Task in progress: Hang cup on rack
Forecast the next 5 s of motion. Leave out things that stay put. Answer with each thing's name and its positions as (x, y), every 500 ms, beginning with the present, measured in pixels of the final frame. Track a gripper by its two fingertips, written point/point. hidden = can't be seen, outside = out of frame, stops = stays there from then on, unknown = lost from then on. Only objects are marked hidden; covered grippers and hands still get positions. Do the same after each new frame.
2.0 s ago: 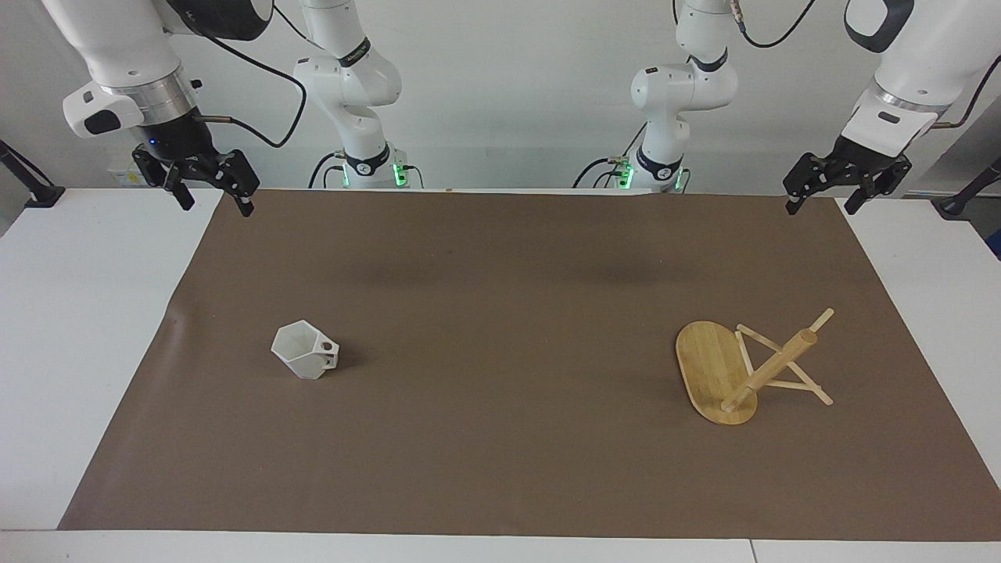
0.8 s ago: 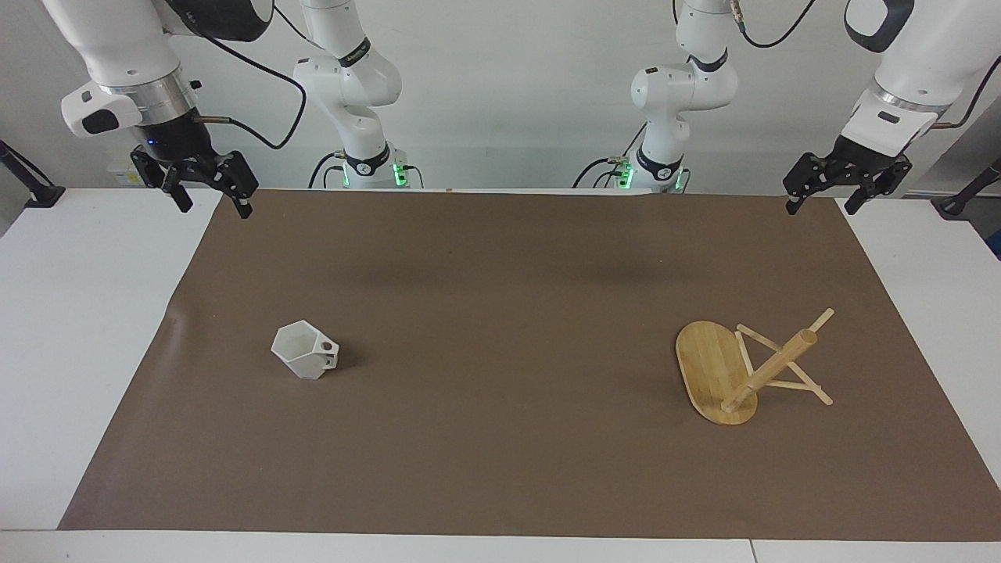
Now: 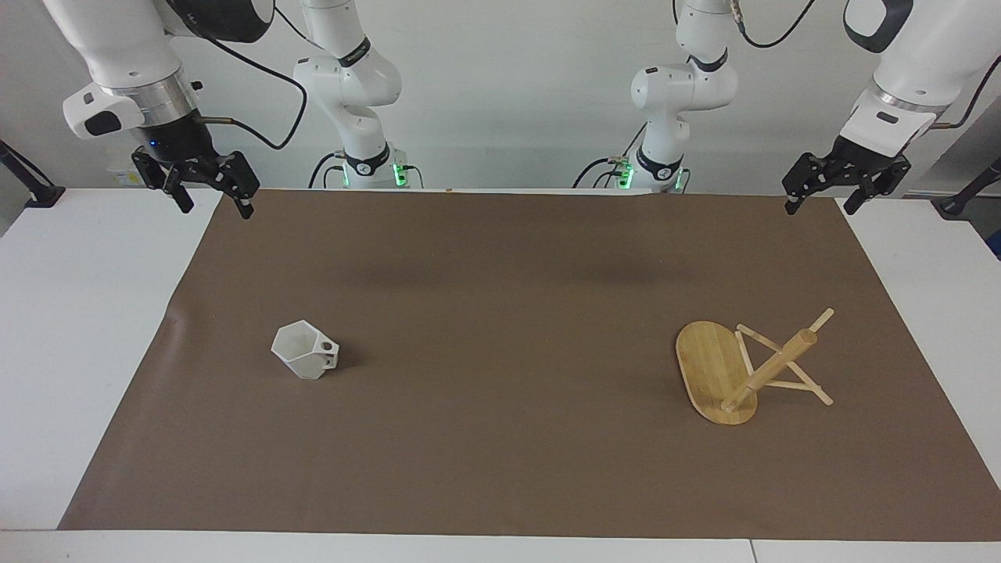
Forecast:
white faceted cup: (305, 349) (305, 349) (305, 349) (305, 349) (305, 349) (303, 353) (301, 355) (294, 343) (351, 305) (443, 256) (518, 228)
robot's right gripper: (190, 209)/(246, 215) (203, 240)/(261, 241) (229, 299)/(281, 300) (248, 353)/(296, 354) (255, 358)/(298, 359) (272, 362)/(289, 362) (280, 361)/(284, 361) (269, 348)/(274, 348) (311, 320)/(316, 319) (421, 276)/(426, 272) (499, 245)/(503, 241)

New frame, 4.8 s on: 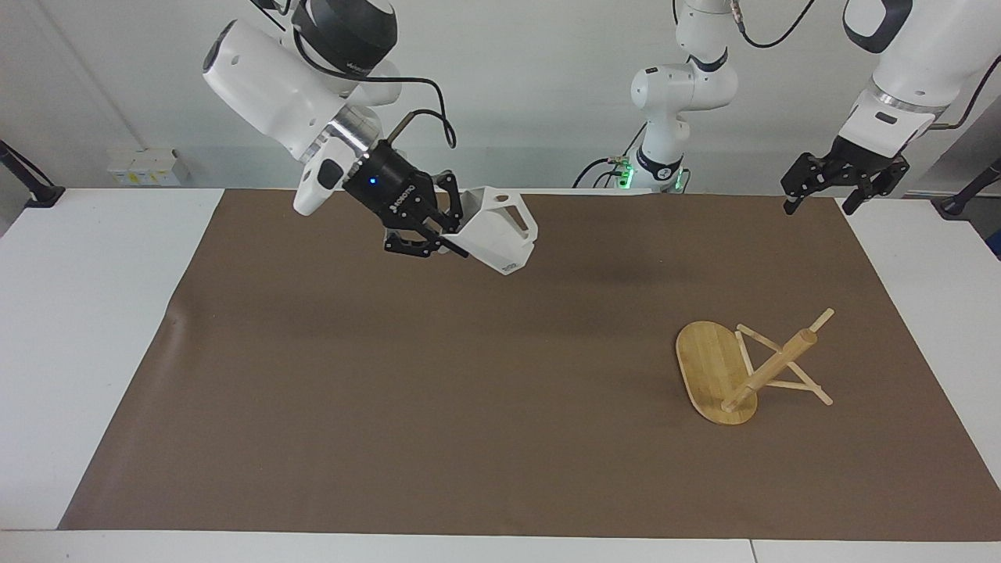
white faceted cup: (493, 230) (559, 225) (621, 217) (642, 207) (650, 202) stops
robot's left gripper: (791, 209)/(846, 208) (765, 215)/(817, 224) (751, 217)/(803, 240) (756, 213)/(804, 245) (755, 249)/(810, 279) (736, 258)/(789, 292) (701, 235)/(740, 274) (670, 220)/(702, 261) (650, 206)/(679, 248) (647, 195)/(676, 238) (647, 194)/(676, 237)
robot's right gripper: (466, 256)/(470, 251) (551, 241)/(555, 236) (597, 244)/(600, 239) (619, 234)/(623, 229) (624, 231)/(628, 225) stops

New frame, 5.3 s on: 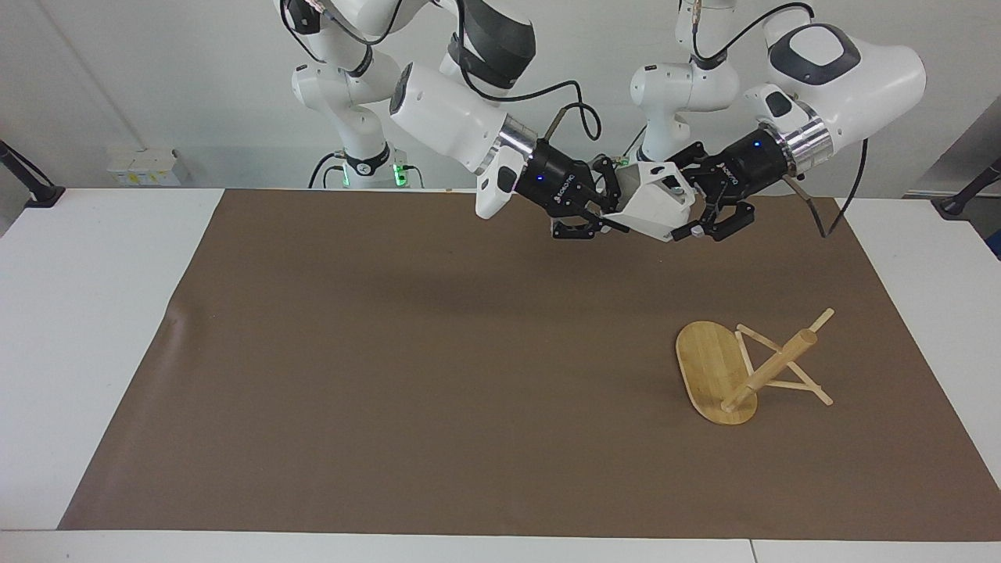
robot's right gripper: (628, 230)/(632, 225) (628, 231)/(632, 225) (615, 243)/(639, 213) (602, 250)/(640, 202) (603, 248)/(643, 201) (604, 248)/(643, 201) (604, 248)/(643, 201) (601, 247)/(641, 200) (573, 237)/(614, 190) (553, 231)/(593, 184) (553, 231)/(593, 184)

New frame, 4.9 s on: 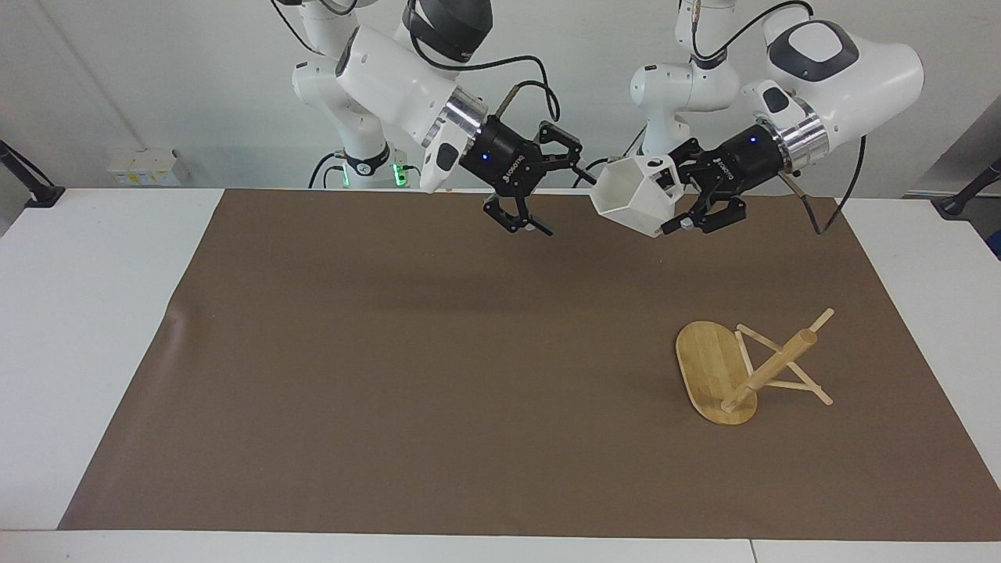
white faceted cup: (637, 195) (637, 195) (640, 199) (649, 209) (668, 233) (684, 259) (697, 287) (704, 318) (709, 337) (717, 345) (727, 351)
robot's left gripper: (645, 195)/(665, 227) (645, 195)/(665, 227) (648, 197)/(669, 229) (660, 206)/(681, 238) (674, 230)/(700, 260) (688, 245)/(718, 274) (699, 264)/(734, 288) (692, 292)/(728, 311) (697, 313)/(733, 330) (700, 318)/(736, 333) (705, 324)/(739, 337)
robot's right gripper: (553, 231)/(593, 184) (553, 231)/(593, 184) (543, 235)/(583, 189) (530, 239)/(569, 194) (520, 245)/(560, 202) (326, 309)/(379, 292) (234, 293)/(291, 291) (227, 285)/(283, 289) (223, 286)/(279, 291) (203, 259)/(261, 262) (192, 209)/(252, 213)

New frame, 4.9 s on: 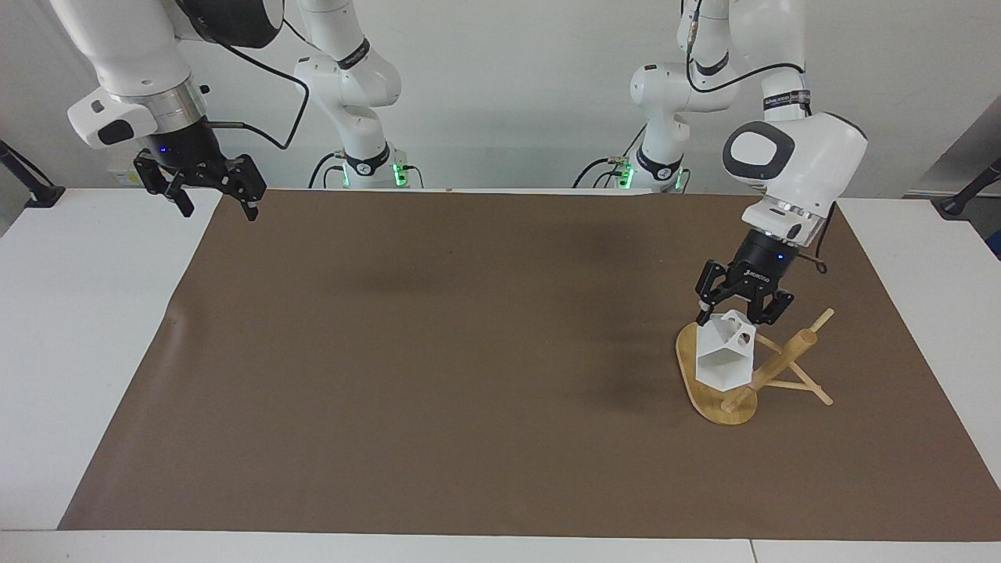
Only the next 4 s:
white faceted cup: (724, 350) (736, 352) (746, 356) (747, 365) stops
robot's left gripper: (703, 324)/(738, 338) (710, 326)/(741, 336) (719, 327)/(745, 335) (716, 323)/(748, 333) (727, 303)/(765, 316) (750, 246)/(801, 256) (767, 201)/(822, 211) (755, 199)/(810, 209) (757, 196)/(812, 204)

